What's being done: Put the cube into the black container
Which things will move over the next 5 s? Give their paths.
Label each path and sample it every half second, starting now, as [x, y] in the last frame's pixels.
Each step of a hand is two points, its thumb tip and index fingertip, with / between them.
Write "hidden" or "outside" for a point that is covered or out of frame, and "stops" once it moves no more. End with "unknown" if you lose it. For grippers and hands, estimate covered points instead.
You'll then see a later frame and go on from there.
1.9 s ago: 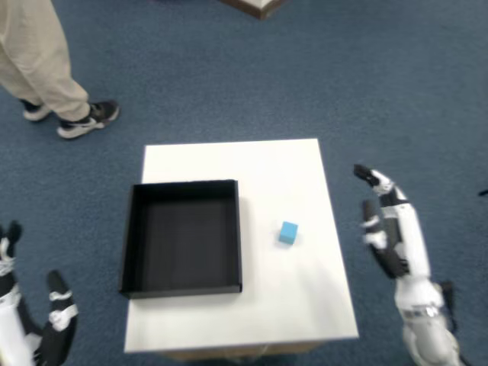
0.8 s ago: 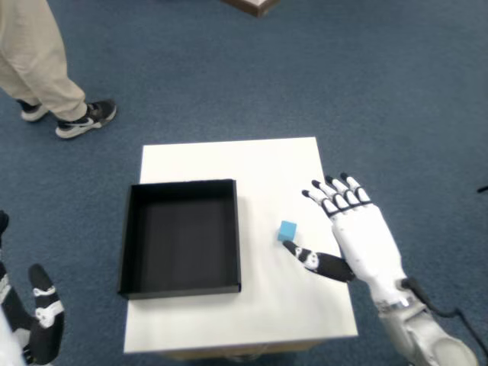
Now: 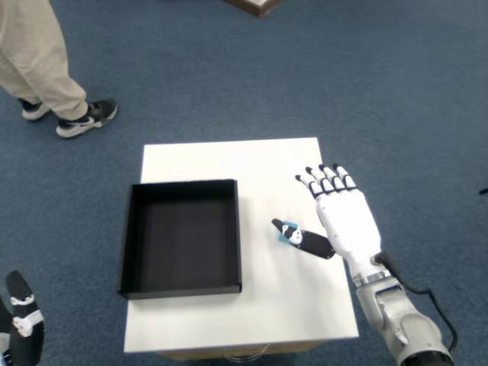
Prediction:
left robot hand: [13, 273]/[0, 225] [7, 281]/[0, 233] [7, 284]/[0, 236] [13, 285]/[0, 236] [15, 286]/[0, 235] [18, 286]/[0, 233] [21, 288]/[0, 233] [25, 295]/[0, 233] [22, 303]/[0, 238] [20, 311]/[0, 242] [20, 316]/[0, 244]
right robot hand: [274, 221]/[297, 177] [278, 246]/[299, 206] [277, 252]/[297, 213] [275, 247]/[295, 209] [272, 244]/[292, 207] [269, 242]/[289, 205] [268, 246]/[286, 210] [268, 257]/[286, 223] [272, 259]/[290, 226] [280, 261]/[296, 232] [287, 264]/[299, 238]

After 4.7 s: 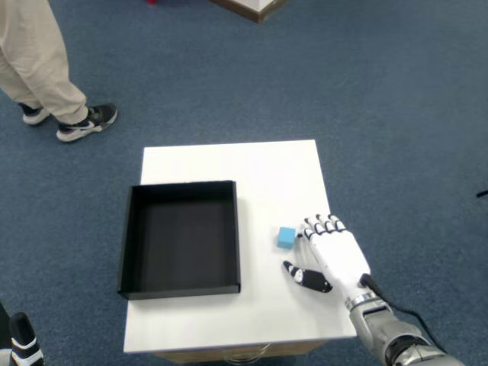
blue cube: [286, 238] [286, 238] [285, 238] [283, 239] [282, 240] [281, 242] [280, 243] stops
left robot hand: [19, 314]/[0, 244] [21, 316]/[0, 244] [22, 314]/[0, 242] [25, 312]/[0, 239] [31, 312]/[2, 235] [36, 312]/[7, 230] [41, 311]/[12, 225] [43, 314]/[13, 226] [42, 312]/[10, 228] [48, 313]/[16, 230] [55, 307]/[22, 228]
right robot hand: [284, 263]/[298, 236] [289, 264]/[300, 239] [281, 260]/[294, 231] [274, 260]/[289, 226] [271, 263]/[287, 227] [272, 266]/[288, 231] [273, 269]/[289, 235] [272, 270]/[288, 236] [270, 267]/[284, 231] [269, 267]/[282, 229] [268, 269]/[280, 232]

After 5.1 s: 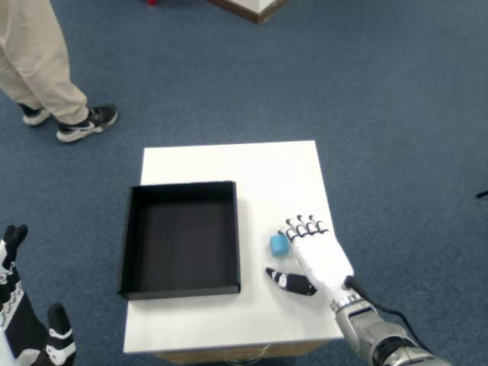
blue cube: [279, 246] [278, 254] [277, 259] [274, 250] [270, 241] [245, 227] [211, 222] [194, 227] [186, 232] [178, 237] [150, 230]
left robot hand: [56, 306]/[24, 227] [60, 307]/[30, 228] [62, 306]/[34, 229] [58, 302]/[27, 228] [54, 297]/[20, 227] [51, 289]/[9, 223] [66, 289]/[16, 226] [82, 296]/[32, 232] [92, 303]/[46, 236] [102, 310]/[60, 241] [95, 309]/[59, 241]
right robot hand: [268, 270]/[280, 233] [271, 272]/[283, 243] [273, 272]/[285, 250] [268, 263]/[282, 241] [263, 254]/[279, 232] [238, 240]/[251, 214] [204, 237]/[215, 206] [188, 241]/[198, 208] [181, 244]/[188, 208] [174, 247]/[179, 209] [174, 242]/[181, 206]

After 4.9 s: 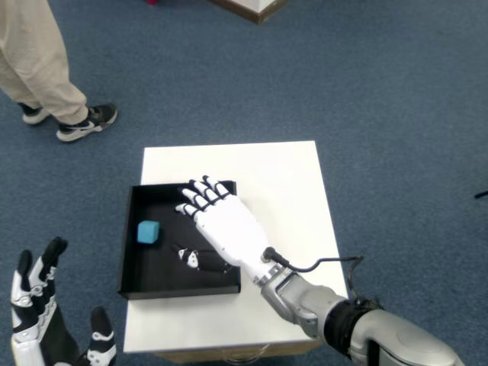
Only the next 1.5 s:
blue cube: [148, 232] [160, 220] stops
left robot hand: [98, 309]/[63, 241] [81, 310]/[47, 242] [46, 297]/[1, 243] [44, 297]/[3, 247]
right robot hand: [173, 246]/[177, 210] [180, 227]/[196, 191] [331, 188]/[325, 161] [358, 198]/[350, 181]

